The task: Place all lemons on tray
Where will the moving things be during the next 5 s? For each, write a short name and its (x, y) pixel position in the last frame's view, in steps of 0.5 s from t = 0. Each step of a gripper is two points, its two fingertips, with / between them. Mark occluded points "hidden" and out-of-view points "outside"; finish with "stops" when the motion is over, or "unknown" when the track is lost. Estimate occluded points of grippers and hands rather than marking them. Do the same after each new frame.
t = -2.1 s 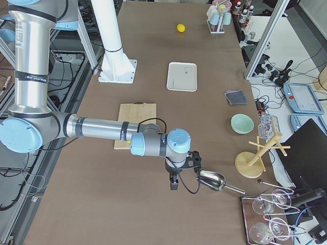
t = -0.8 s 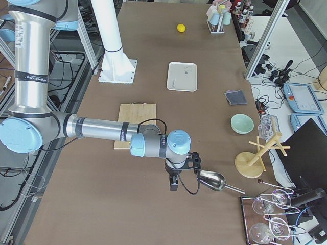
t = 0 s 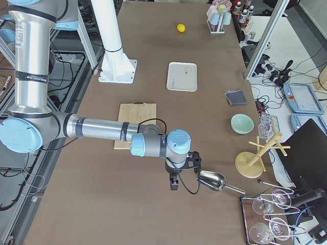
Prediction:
left gripper: (174, 189)/(175, 179) (179, 183)/(179, 173) (184, 177)/(184, 167) (189, 169)/(187, 159) (192, 163)/(190, 153) (191, 158)/(189, 148) (188, 148)/(186, 139) (180, 146)/(179, 137) (173, 145)/(173, 136) (169, 145)/(170, 136) (166, 145)/(167, 136)
right gripper: outside outside outside outside outside (193, 7)/(192, 3) (193, 13)/(192, 9) (193, 14)/(192, 10) (193, 16)/(191, 11) stops

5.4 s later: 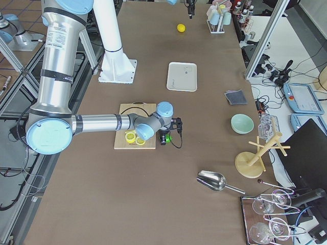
yellow lemon: (181, 28) (181, 28) (181, 28) (181, 28) (181, 28) (181, 28) (181, 28) (185, 33) (188, 38) (192, 44) hidden
green lemon: (166, 138) (171, 130) (176, 114) (181, 101) (185, 89) (185, 85) (185, 81) stops
left gripper: (163, 144)/(165, 136) (167, 135)/(170, 128) (173, 120)/(176, 113) (177, 107)/(180, 100) (180, 95)/(184, 88) (181, 91)/(184, 84) (181, 86)/(185, 80) (182, 85)/(185, 78) stops
right gripper: (191, 18)/(190, 14) (191, 19)/(190, 15) (189, 23)/(187, 19) (185, 25)/(184, 21) (182, 26)/(181, 22) (180, 28)/(180, 23) (178, 29)/(178, 25) (181, 34)/(182, 30) (186, 40)/(187, 35) (190, 45)/(191, 41) (188, 52)/(189, 48)

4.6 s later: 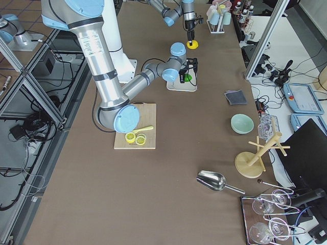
yellow lemon: (192, 44) hidden hidden hidden hidden hidden (184, 68) stops
left gripper: (182, 83)/(186, 77) (182, 83)/(185, 77) (181, 83)/(185, 77) (180, 84)/(184, 78) (188, 91)/(190, 84) (196, 99)/(197, 92) (200, 114)/(199, 106) (198, 139)/(197, 130) (195, 161)/(193, 152) (184, 175)/(184, 165) (177, 184)/(178, 173)
right gripper: (191, 46)/(192, 42) (188, 53)/(189, 49) (186, 61)/(186, 56) (183, 69)/(183, 62) (188, 58)/(187, 53) (193, 47)/(193, 42) (195, 34)/(194, 30) (192, 18)/(192, 14) (190, 6)/(190, 3) outside outside

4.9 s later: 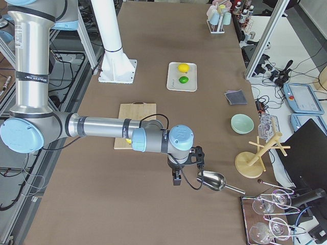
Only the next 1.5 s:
left gripper: (177, 185)/(177, 175) (178, 181)/(179, 171) (179, 177)/(180, 167) (180, 173)/(181, 163)

